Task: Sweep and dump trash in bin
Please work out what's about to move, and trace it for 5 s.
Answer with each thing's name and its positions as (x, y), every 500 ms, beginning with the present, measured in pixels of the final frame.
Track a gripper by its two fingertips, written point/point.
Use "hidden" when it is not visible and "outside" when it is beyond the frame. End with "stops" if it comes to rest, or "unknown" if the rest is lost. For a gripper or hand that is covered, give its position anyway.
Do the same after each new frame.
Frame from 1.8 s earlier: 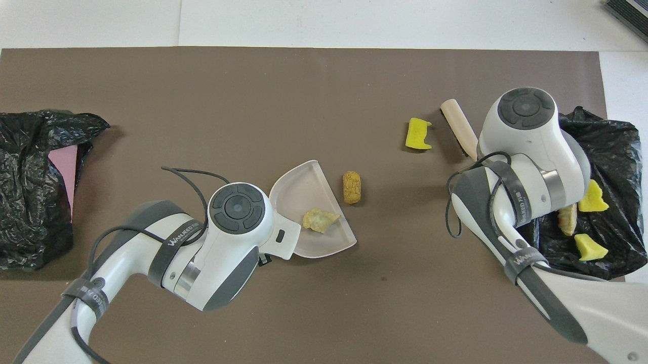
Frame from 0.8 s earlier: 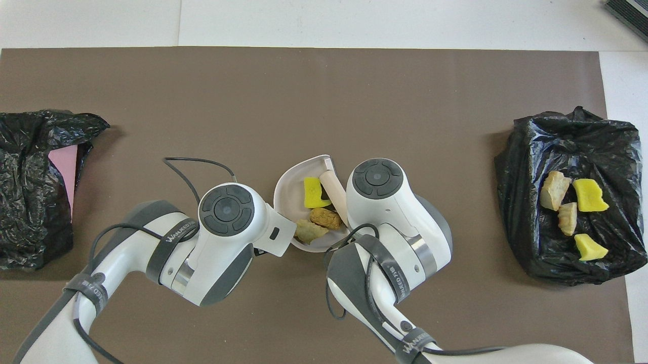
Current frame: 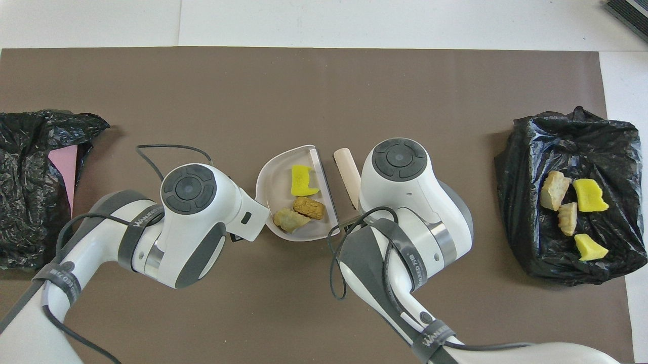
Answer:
beige dustpan: (286, 198) (263, 181) (230, 174) (130, 171) (59, 184) (3, 188) hidden hidden hidden hidden (65, 175)
beige hand brush: (357, 194) (364, 196) (335, 237) (315, 321) (318, 328) (319, 331) stops
yellow sponge scrap: (303, 180) (280, 165) (248, 158) (154, 153) (81, 166) (14, 169) hidden hidden (1, 183) (1, 183) hidden
brown nugget: (309, 207) (287, 193) (253, 186) (156, 186) (83, 200) (17, 203) hidden (23, 181) (28, 180) (28, 180) hidden
pale greenish food scrap: (291, 219) (267, 205) (232, 198) (135, 199) (59, 211) (1, 215) hidden (3, 207) hidden hidden hidden
robot's left gripper: (225, 208)/(222, 196) (191, 195)/(189, 183) (143, 189)/(142, 176) (71, 190)/(71, 176) outside outside outside outside outside outside outside
robot's right gripper: (382, 232)/(371, 234) (349, 260)/(338, 260) (333, 317)/(322, 317) outside outside outside (334, 342)/(300, 338) (406, 233)/(366, 223) (512, 175)/(465, 166) (607, 177)/(544, 170) (618, 179)/(555, 172)

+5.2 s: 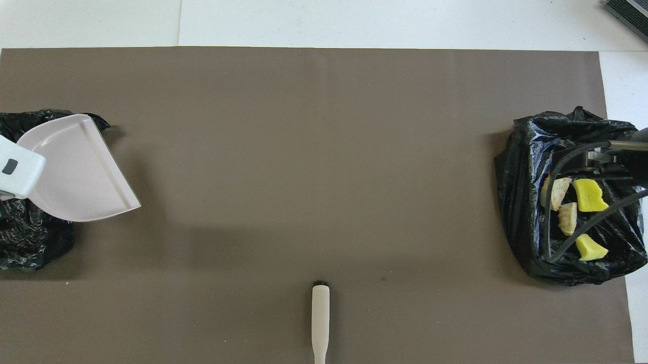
beige dustpan: (65, 175) (147, 161) (197, 151) (248, 143) (292, 145) (305, 151) stops
robot's left gripper: outside (105, 207)/(92, 198) (198, 206)/(182, 202) (248, 194)/(233, 192) (296, 190)/(283, 189) (308, 192)/(296, 191) (307, 182)/(270, 182) (246, 155)/(205, 157) (169, 148)/(126, 147) (116, 161)/(67, 158) (83, 166)/(27, 163)
robot's right gripper: (618, 179)/(555, 172) (637, 179)/(573, 170) outside/(594, 175) outside/(590, 178) outside/(587, 178) stops

